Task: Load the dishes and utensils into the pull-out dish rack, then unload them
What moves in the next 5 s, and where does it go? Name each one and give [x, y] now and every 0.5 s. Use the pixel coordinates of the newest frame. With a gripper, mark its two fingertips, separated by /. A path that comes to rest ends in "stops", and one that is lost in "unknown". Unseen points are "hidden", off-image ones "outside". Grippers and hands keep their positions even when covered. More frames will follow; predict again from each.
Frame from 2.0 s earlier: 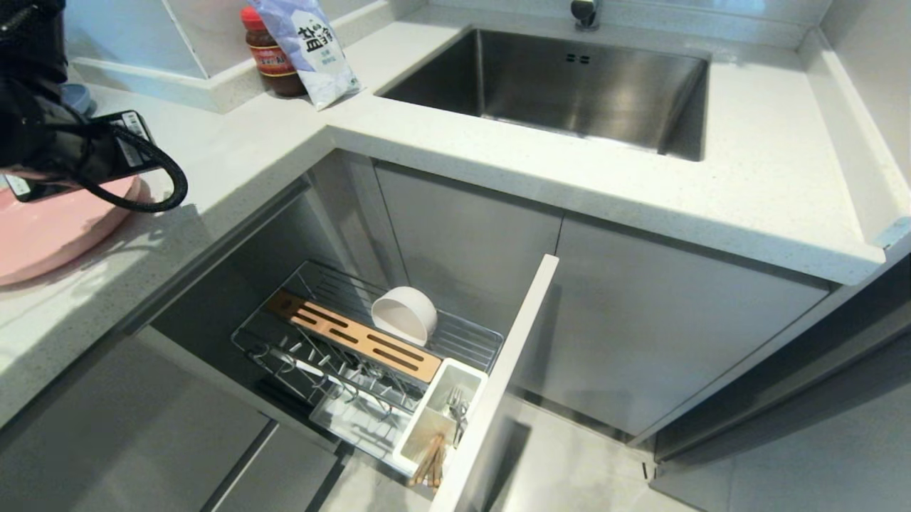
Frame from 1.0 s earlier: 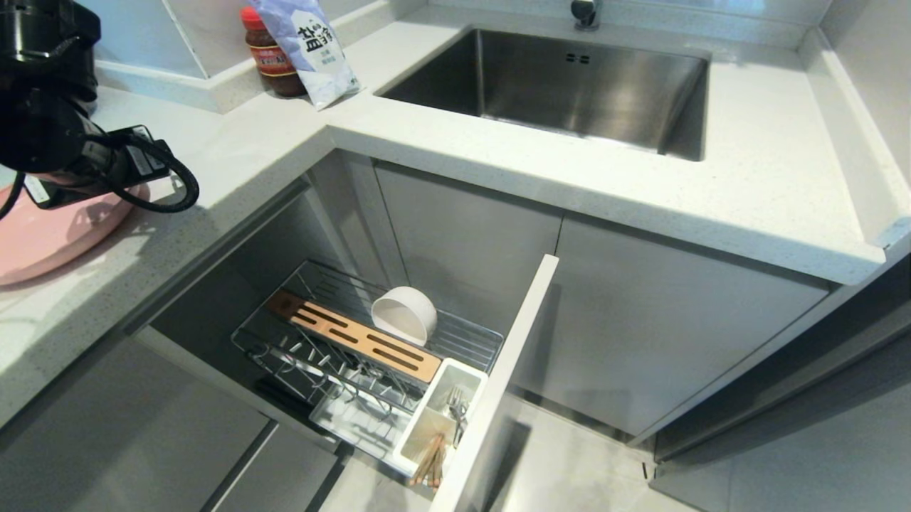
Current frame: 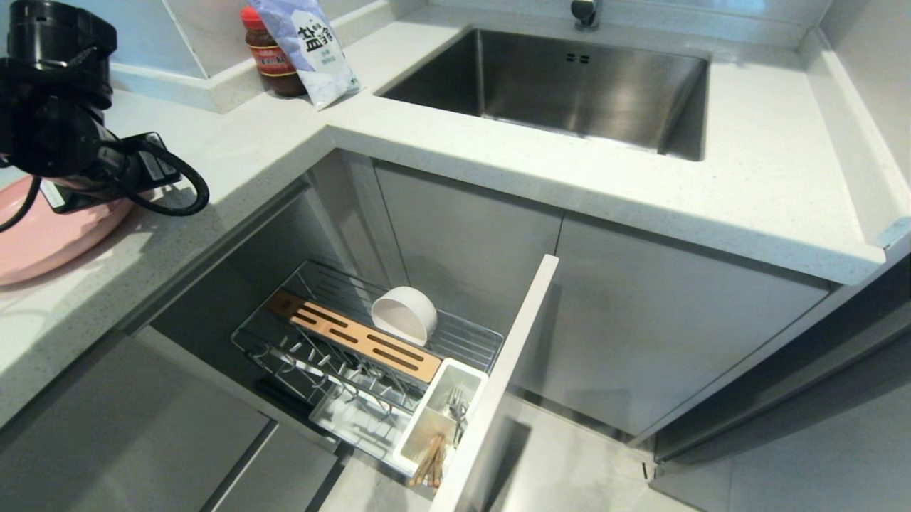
pink plate: [37, 220] [26, 224] [7, 218] [2, 148] [77, 98] [218, 115] [273, 212] [327, 309] [356, 352] stops
robot's left gripper: [108, 189]/[163, 177] [131, 179]/[133, 178] [75, 134]/[79, 133] outside outside outside [327, 197]/[328, 194] [337, 271]/[338, 269] [339, 289]/[340, 287] [337, 284]/[337, 282] [336, 298]/[336, 296]

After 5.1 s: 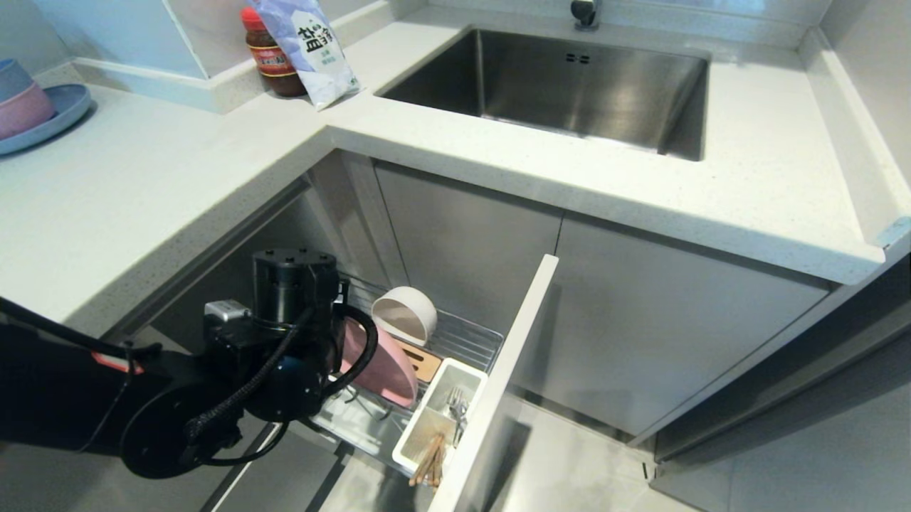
robot's left gripper: [337, 302]/[337, 300] [340, 314]/[341, 312] [340, 321]/[341, 319] [338, 338]/[346, 310] [328, 353]/[345, 299] [291, 358]/[314, 295] [251, 321]/[252, 319] outside outside outside outside

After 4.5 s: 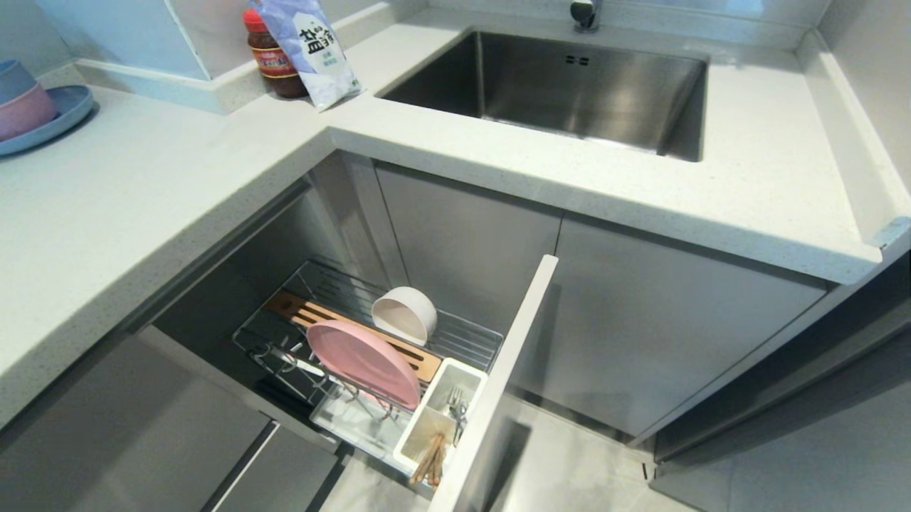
robot's left gripper: outside outside outside outside outside outside outside outside [227, 57]/[228, 56] [336, 247]/[337, 246] [315, 337]/[343, 311]

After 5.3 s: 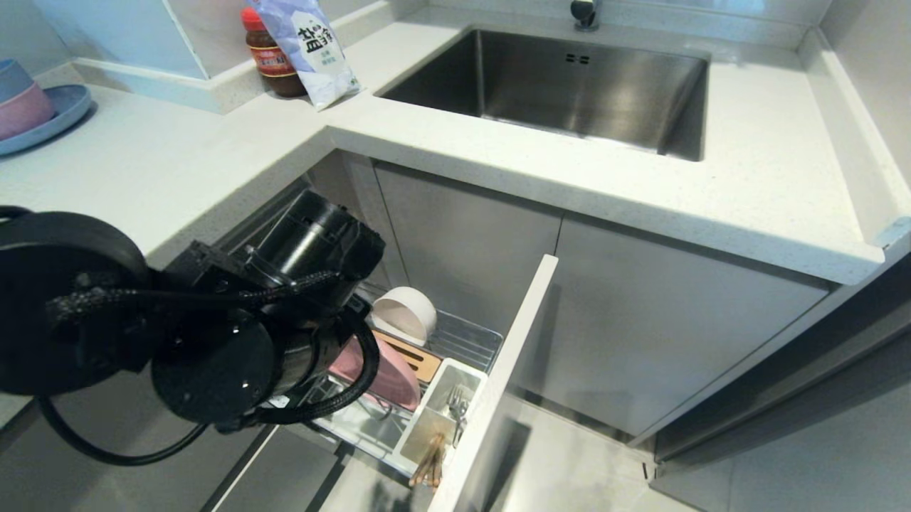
pink plate: [363, 364] [363, 364] [363, 364] [362, 364] [360, 358] [356, 319] [241, 183] [78, 47] hidden hidden hidden
robot's left gripper: [317, 359]/[360, 308] [329, 367]/[372, 308] [341, 377]/[383, 320] [360, 350]/[371, 334] [359, 340]/[365, 331] [349, 292]/[356, 281] [228, 107]/[233, 88] outside outside outside outside

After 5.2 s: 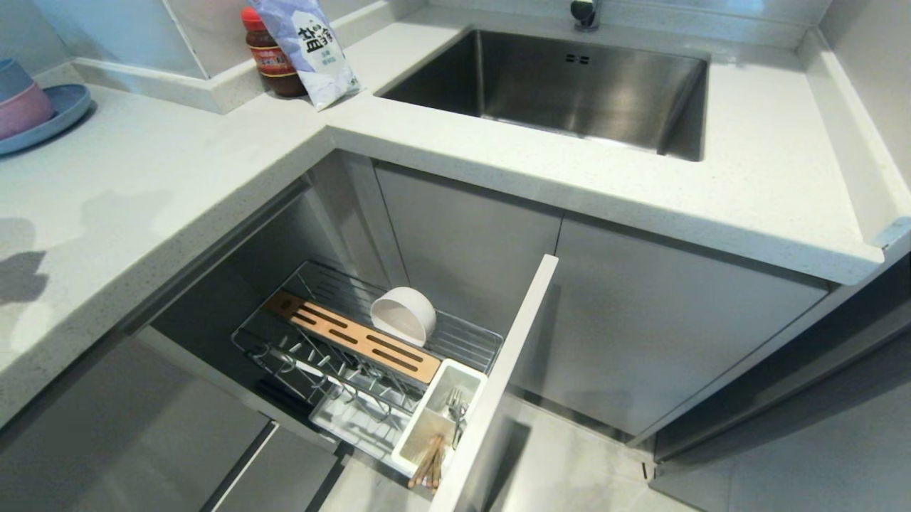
robot's left gripper: outside outside outside/[5, 246] outside/[76, 219] [33, 145]/[73, 110] [198, 141]/[199, 139] [335, 245]/[336, 244] [372, 304]/[373, 303] [373, 328]/[392, 316] [376, 332]/[417, 305] [385, 328]/[430, 296]

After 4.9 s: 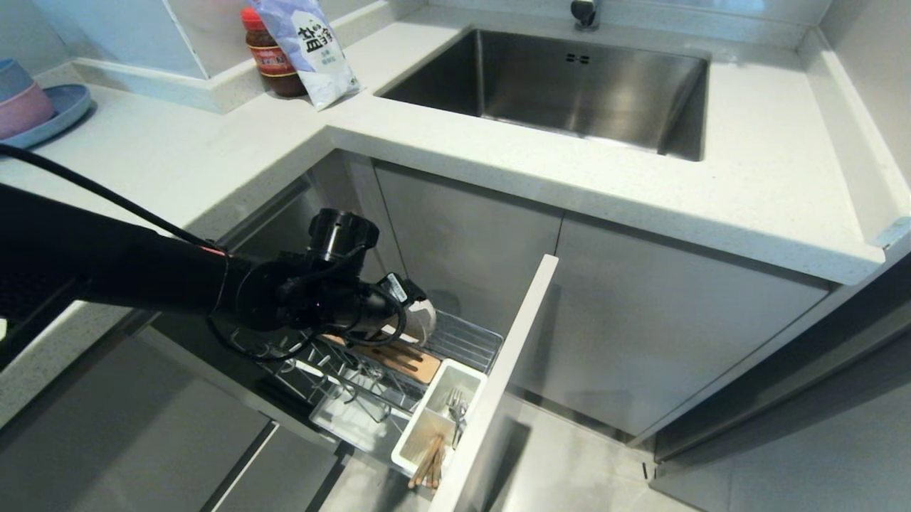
white bowl: [404, 316] [404, 316] [404, 316] [404, 316] [399, 316] [396, 309] [363, 263] [321, 208] [193, 132] [20, 60] hidden
robot's left gripper: [383, 330]/[428, 298] [388, 325]/[434, 292] [390, 329]/[438, 297] [403, 321]/[431, 303] [419, 314]/[421, 313] [420, 306]/[422, 305] [413, 284]/[413, 283] [389, 225]/[390, 225] [216, 80]/[216, 79] outside outside

